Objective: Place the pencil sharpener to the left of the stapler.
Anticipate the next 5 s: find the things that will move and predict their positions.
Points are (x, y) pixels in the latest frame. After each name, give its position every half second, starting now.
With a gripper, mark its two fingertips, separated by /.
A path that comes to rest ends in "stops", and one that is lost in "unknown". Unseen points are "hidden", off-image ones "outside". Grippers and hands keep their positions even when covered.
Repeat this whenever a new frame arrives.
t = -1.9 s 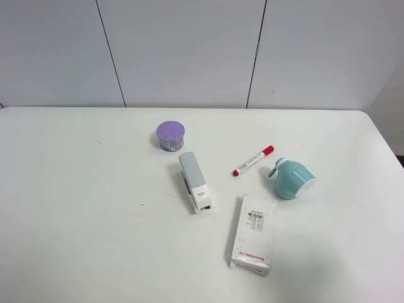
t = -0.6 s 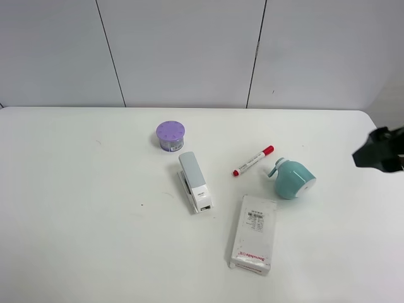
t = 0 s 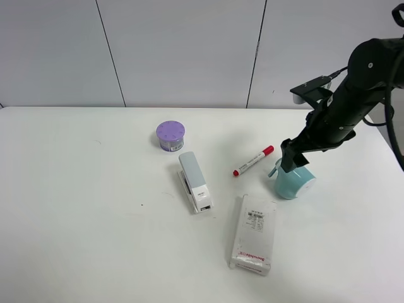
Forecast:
black robot gripper: (302, 165)/(341, 141) (291, 174)/(327, 151) (287, 180)/(323, 157) (283, 186)/(318, 164) (278, 193)/(314, 170) (280, 194)/(314, 170) (281, 193)/(315, 170) (283, 192)/(317, 169) (283, 192)/(317, 169) (283, 192)/(316, 169) (285, 191)/(311, 170)

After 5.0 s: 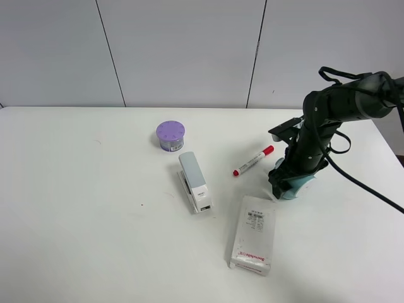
teal pencil sharpener: (293, 179) (295, 178) (292, 157) (251, 110) (191, 136) (164, 172) (159, 183) (158, 187) (158, 192) (156, 196) (153, 200)
black robot gripper: (285, 191)/(311, 170) (288, 189)/(309, 170) (287, 169)/(305, 151) (246, 121)/(264, 102) (180, 148)/(203, 129) (151, 184)/(178, 165) (147, 197)/(173, 176) (147, 203)/(172, 181) (147, 208)/(172, 186) (146, 212)/(170, 189) (142, 216)/(171, 191)

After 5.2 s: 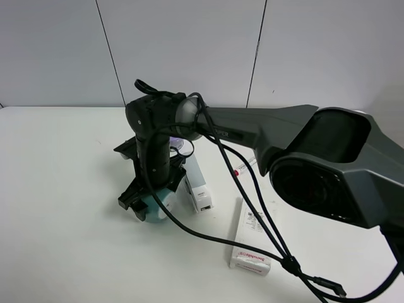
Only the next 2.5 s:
black robot gripper: (140, 217)/(173, 191) outside outside (385, 25)/(403, 5) outside outside

